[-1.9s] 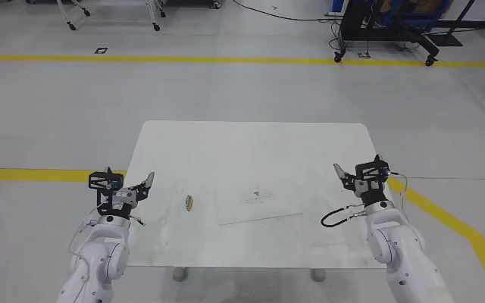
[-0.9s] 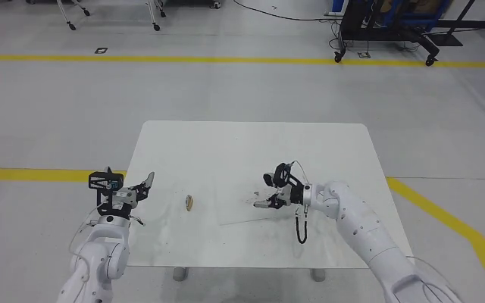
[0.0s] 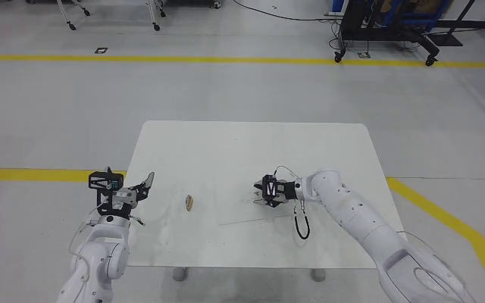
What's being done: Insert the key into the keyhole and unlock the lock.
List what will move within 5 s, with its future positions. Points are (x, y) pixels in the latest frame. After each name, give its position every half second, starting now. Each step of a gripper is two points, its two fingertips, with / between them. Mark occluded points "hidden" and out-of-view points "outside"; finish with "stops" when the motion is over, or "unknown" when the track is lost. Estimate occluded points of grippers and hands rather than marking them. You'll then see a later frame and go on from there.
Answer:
small silver key: (256, 193) (254, 191) (260, 169) (262, 163) (261, 163) (255, 160) (245, 161) (240, 163) (237, 163) (234, 161) (233, 161)
robot's left gripper: (109, 169)/(158, 174) (109, 169)/(158, 174) (109, 169)/(158, 174) (109, 169)/(158, 174) (148, 164)/(168, 155) (199, 159)/(198, 150) (223, 162)/(220, 157) (232, 162)/(237, 164) (235, 163)/(235, 163) (231, 161)/(231, 161) (226, 158)/(226, 158)
robot's right gripper: (255, 204)/(256, 185) (251, 190)/(251, 190) (253, 167)/(253, 166) (260, 160)/(260, 159) (262, 156)/(262, 156) (258, 154)/(258, 153) (253, 151)/(253, 151) (241, 155)/(241, 155) (239, 155)/(239, 155) (237, 160)/(238, 157) (240, 167)/(247, 157)

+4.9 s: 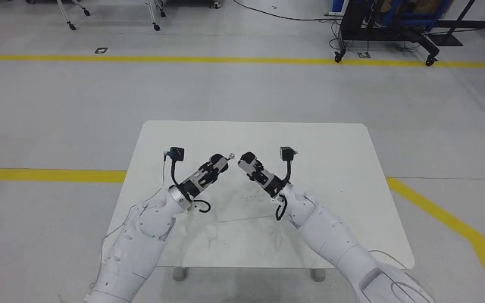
small silver key: (230, 157) (244, 179) (248, 186) (249, 189) (259, 181) (268, 169) (270, 167) (270, 167) (270, 167) (270, 167) (266, 166)
brass padlock: (189, 202) hidden hidden hidden (189, 202) (189, 202) (189, 202) (189, 202) (190, 201) (191, 200) (198, 191)
robot's left gripper: (227, 158)/(227, 158) (242, 180)/(242, 180) (247, 189)/(247, 189) (248, 191)/(248, 191) (233, 171)/(239, 177) (220, 164)/(228, 171) (178, 169)/(202, 192) (175, 186)/(199, 207) (183, 195)/(196, 204) (190, 200)/(191, 201) (192, 182)/(192, 183)
robot's right gripper: (240, 163)/(243, 157) (253, 187)/(254, 170) (251, 195)/(252, 187) (251, 192)/(251, 191) (259, 183)/(259, 183) (272, 169)/(272, 169) stops

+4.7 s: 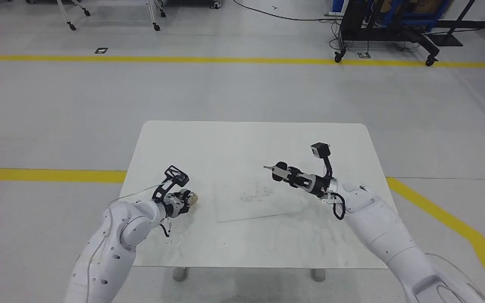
small silver key: (270, 167) (263, 164) (256, 161) (247, 154) (239, 151) (232, 149) (232, 147) (240, 143) (240, 149) (241, 158) (242, 167)
brass padlock: (192, 198) (203, 184) (214, 170) (218, 165) (223, 168) (224, 172) (219, 175) (224, 168) (229, 162) stops
robot's left gripper: (192, 198)/(193, 198) (194, 171)/(195, 172) (210, 167)/(210, 167) (212, 162)/(213, 162) (219, 166)/(219, 166) (222, 167)/(222, 167) (221, 165)/(221, 165) (223, 162)/(223, 162) (232, 153)/(232, 152) stops
robot's right gripper: (272, 169)/(272, 169) (272, 169)/(272, 169) (261, 165)/(261, 165) (253, 156)/(252, 156) (243, 151)/(243, 151) (234, 151)/(234, 151) (231, 151)/(231, 151) (242, 143)/(242, 143) (246, 147)/(246, 147) (246, 148)/(246, 148) (244, 168)/(244, 168)

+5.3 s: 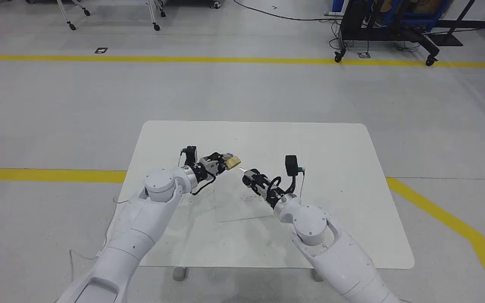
small silver key: (243, 170) (242, 170) (241, 170) (238, 169) (235, 163) (233, 162) (233, 164) stops
robot's right gripper: (246, 172)/(246, 172) (244, 171)/(244, 171) (242, 170)/(242, 171) (238, 166)/(240, 171) (241, 152)/(247, 176) (253, 144)/(244, 164) (233, 162)/(233, 162) (232, 162)/(232, 162) (236, 159)/(236, 159) (244, 158)/(242, 167) (241, 161)/(239, 169)

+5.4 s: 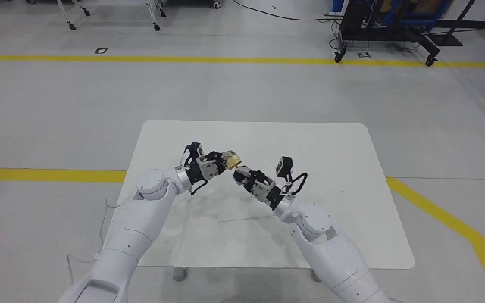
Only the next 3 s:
small silver key: (237, 167) (239, 164) (243, 161) (243, 161) (240, 169) (239, 183) (247, 204)
brass padlock: (232, 159) (233, 157) (236, 154) (236, 154) (235, 160) (236, 172) (246, 193)
robot's left gripper: (237, 154)/(237, 154) (237, 152)/(237, 151) (237, 150)/(237, 150) (235, 148)/(235, 148) (232, 145)/(232, 145) (243, 164)/(243, 164) (247, 186)/(251, 185)
robot's right gripper: (237, 167)/(237, 168) (241, 163)/(240, 163) (245, 159)/(244, 159) (245, 158)/(245, 159) (248, 152)/(235, 169) (316, 124)/(287, 147) (319, 124)/(289, 146)

